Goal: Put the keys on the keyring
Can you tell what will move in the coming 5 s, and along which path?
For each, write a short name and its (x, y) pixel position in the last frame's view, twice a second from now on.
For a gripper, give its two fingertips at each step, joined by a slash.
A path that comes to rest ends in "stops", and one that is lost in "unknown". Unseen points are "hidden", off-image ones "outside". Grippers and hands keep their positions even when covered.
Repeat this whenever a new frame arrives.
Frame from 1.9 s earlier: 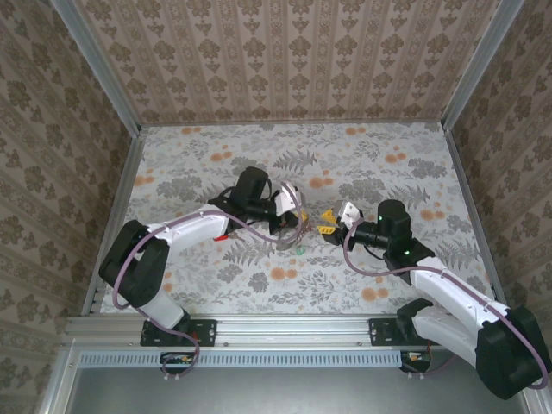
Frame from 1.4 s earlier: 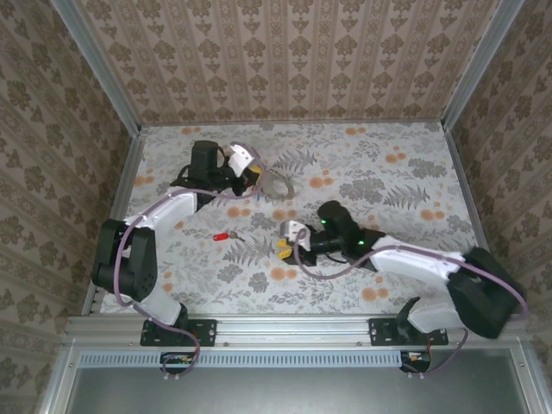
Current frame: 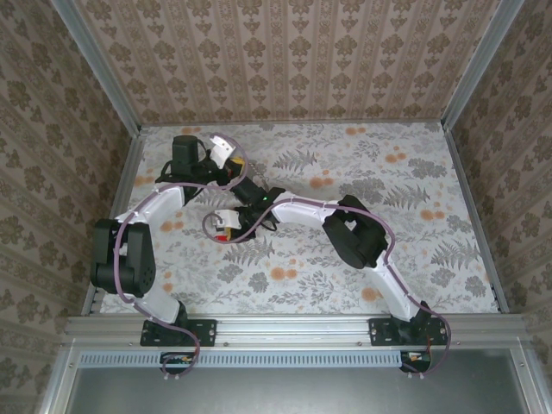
large metal keyring with small rings and tagged keys: (252, 177) (251, 177) (250, 177) (252, 179) (277, 207) (293, 235) (303, 245) stops
key with red tag: (228, 236) (228, 236) (228, 237) (235, 241) (289, 232) (313, 225) stops
robot's left gripper: (243, 163)/(243, 163) (244, 164)/(244, 164) (243, 163)/(243, 163) (245, 167)/(245, 167) (269, 190)/(269, 190) (288, 216)/(288, 216) (302, 228)/(302, 228) (306, 228)/(306, 228) stops
robot's right gripper: (229, 239)/(228, 233) (228, 238)/(227, 232) (229, 239)/(228, 234) (239, 242)/(239, 242) (293, 223)/(293, 222) (320, 213)/(320, 213) (311, 225)/(311, 225) (305, 224)/(305, 223) (311, 220)/(311, 219) stops

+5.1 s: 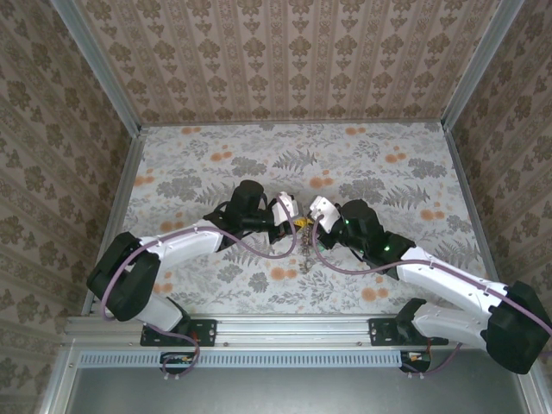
large metal keyring with small rings and tagged keys: (307, 246) (307, 246) (308, 247) (314, 245) (321, 243) (325, 243) (317, 243) (313, 246) (312, 245) (311, 243) (287, 238)
key with red tag: (310, 228) (312, 228) (313, 228) (317, 225) (322, 222) (329, 223) (325, 230) (323, 230) (325, 229) (326, 229) (332, 239)
robot's left gripper: (305, 224)/(305, 224) (306, 222)/(306, 222) (307, 222)/(307, 222) (311, 224)/(311, 224) (312, 223)/(312, 223) (318, 226)/(318, 226) (317, 225)/(317, 225) (317, 226)/(317, 226) (316, 226)/(316, 226) (308, 224)/(308, 224) (286, 216)/(286, 216)
robot's right gripper: (310, 217)/(310, 216) (312, 214)/(312, 214) (313, 212)/(314, 212) (319, 212)/(319, 212) (321, 212)/(321, 212) (330, 211)/(330, 211) (326, 222)/(327, 221) (323, 219)/(323, 219) (322, 222)/(323, 222) (328, 220)/(328, 219) (336, 232)/(336, 231)

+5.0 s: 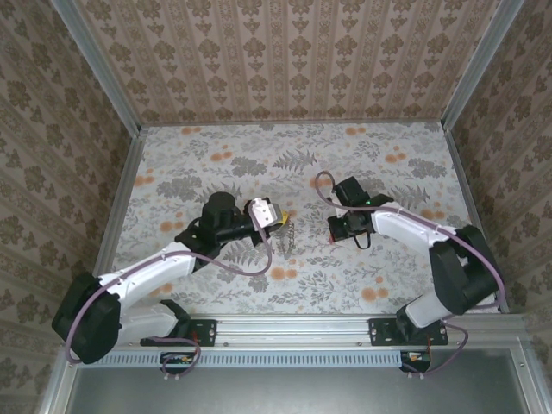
large metal keyring with small rings and tagged keys: (287, 238) (295, 239) (293, 241) (296, 241) (295, 242) (297, 247) (298, 245) (300, 247) stops
key with red tag: (332, 239) (330, 248) (330, 249) (328, 246) (325, 239) (317, 227) (310, 233) (309, 234) stops
robot's left gripper: (286, 216)/(286, 216) (286, 219)/(286, 219) (286, 221)/(286, 221) (287, 221)/(287, 221) (290, 222)/(290, 222) (298, 227)/(298, 227) (301, 227)/(301, 227) stops
robot's right gripper: (336, 231)/(336, 231) (330, 236)/(335, 235) (325, 236)/(333, 236) (327, 241)/(329, 241) (329, 233)/(329, 233) (321, 222)/(321, 222) (312, 227)/(312, 226) (309, 226)/(310, 226) (313, 229)/(313, 228) stops

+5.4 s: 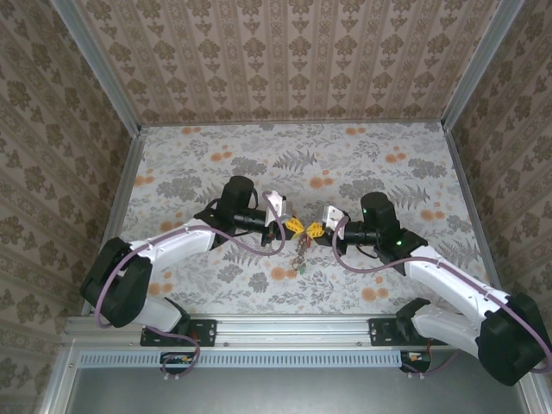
robot's left gripper: (303, 231)/(303, 231) (305, 229)/(305, 229) (304, 226)/(304, 226) (303, 222)/(303, 222) (296, 211)/(298, 219) (302, 199)/(301, 210) (304, 209)/(301, 222) (309, 213)/(306, 223) (310, 218)/(307, 226) (309, 221)/(307, 227) (309, 223)/(307, 227)

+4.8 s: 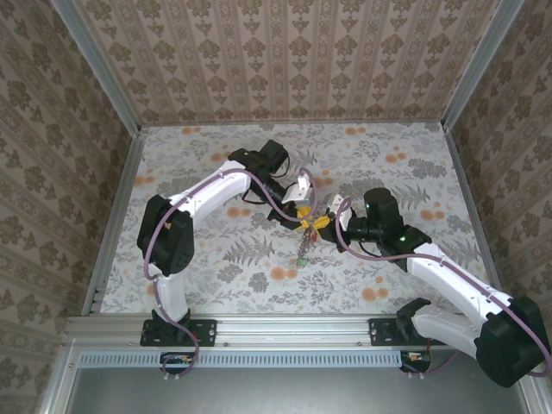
large metal keyring with small rings and tagged keys: (304, 245) (306, 244) (308, 244) (311, 242) (316, 241) stops
key with red tag: (314, 235) (316, 231) (319, 228) (321, 227) (323, 227) (326, 228) (325, 229) (324, 228) (324, 228) (326, 229) (328, 231)
robot's left gripper: (310, 220)/(307, 228) (308, 225)/(308, 225) (311, 221)/(311, 221) (316, 217)/(316, 217) (320, 217)/(320, 217) (317, 212)/(316, 219) (320, 208)/(317, 219) (320, 210)/(318, 220) (319, 216)/(317, 225) (320, 220)/(319, 221) (324, 219)/(324, 219)
robot's right gripper: (313, 226)/(314, 226) (314, 225)/(314, 225) (317, 222)/(317, 221) (321, 219)/(322, 218) (325, 219)/(325, 219) (327, 220)/(328, 220) stops

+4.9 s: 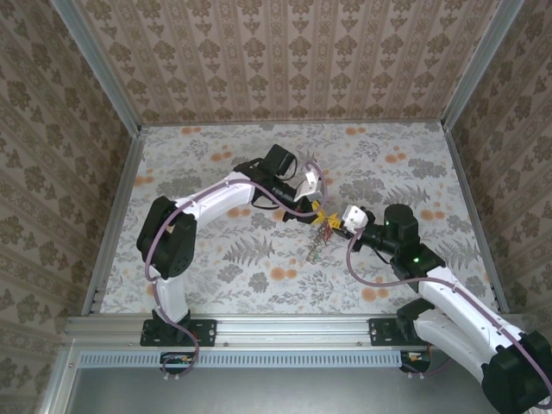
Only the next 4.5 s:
large metal keyring with small rings and tagged keys: (318, 241) (316, 238) (319, 238) (320, 236) (316, 235) (310, 235) (308, 238) stops
robot's left gripper: (323, 220)/(323, 220) (326, 217)/(326, 217) (325, 214)/(325, 214) (325, 209)/(325, 209) (320, 207)/(322, 211) (316, 201)/(317, 210) (313, 201)/(312, 212) (318, 213)/(316, 224) (319, 214)/(317, 223) (319, 218)/(318, 223)

